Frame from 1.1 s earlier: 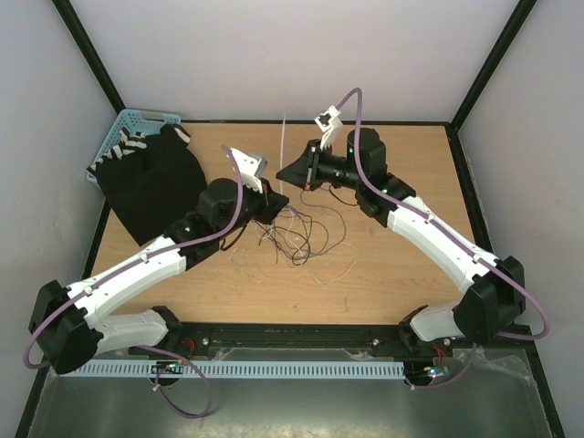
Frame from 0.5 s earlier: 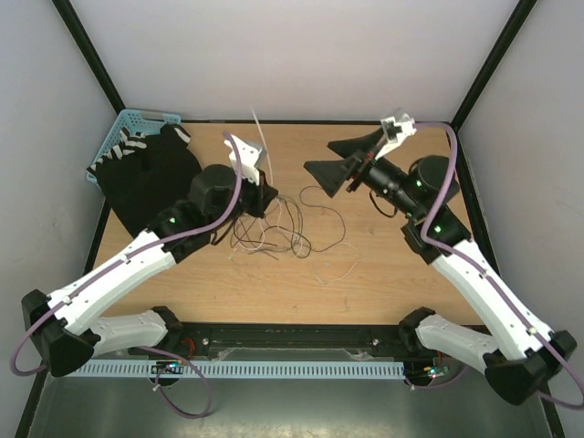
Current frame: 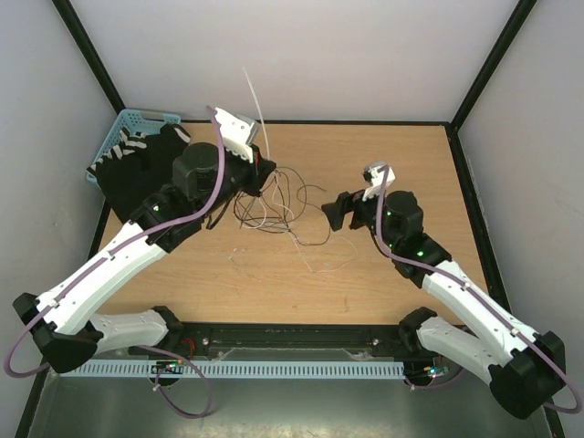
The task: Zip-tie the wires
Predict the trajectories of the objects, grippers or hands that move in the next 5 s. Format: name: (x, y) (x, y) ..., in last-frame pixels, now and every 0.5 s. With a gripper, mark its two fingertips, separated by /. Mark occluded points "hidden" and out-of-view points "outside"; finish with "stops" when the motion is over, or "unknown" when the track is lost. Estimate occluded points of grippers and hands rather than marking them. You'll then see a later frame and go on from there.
bundle of black and white wires: (281, 209) (294, 195) (322, 176) (313, 187) (302, 213) (309, 212) (307, 208) (303, 207) stops
white zip tie: (261, 118) (292, 96) (321, 91) (286, 138) (275, 195) (277, 188) (266, 181) (261, 181) stops
robot's left gripper: (274, 163)/(275, 163) (300, 141)/(301, 142) (353, 109)/(353, 109) (282, 179)/(283, 179) (281, 201)/(281, 201) (302, 196)/(303, 196) (280, 185)/(280, 185) (271, 184)/(276, 183) (256, 176)/(278, 171) (213, 170)/(238, 165) (163, 193)/(192, 179)
robot's right gripper: (323, 206)/(350, 195) (341, 217)/(370, 214) (359, 216)/(388, 220) (355, 223)/(384, 227) (353, 225)/(382, 228) (352, 226)/(381, 229) (353, 226)/(382, 228) (353, 226)/(383, 228) (352, 222)/(381, 223) (366, 211)/(395, 214) (375, 222)/(404, 222)

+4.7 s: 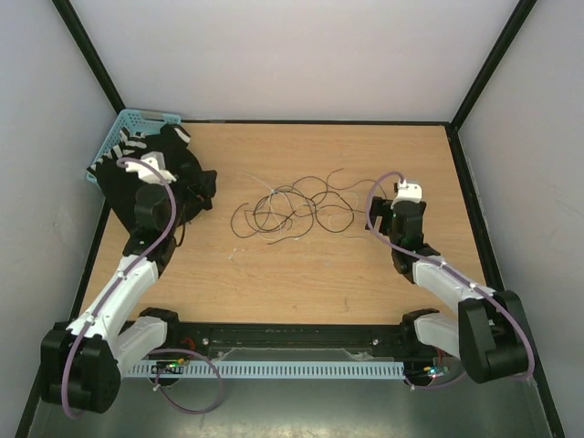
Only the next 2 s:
robot's left gripper: (187, 180)/(214, 171) (148, 207)/(178, 191) (152, 218)/(182, 207) (168, 214)/(199, 213) (167, 209)/(197, 208)

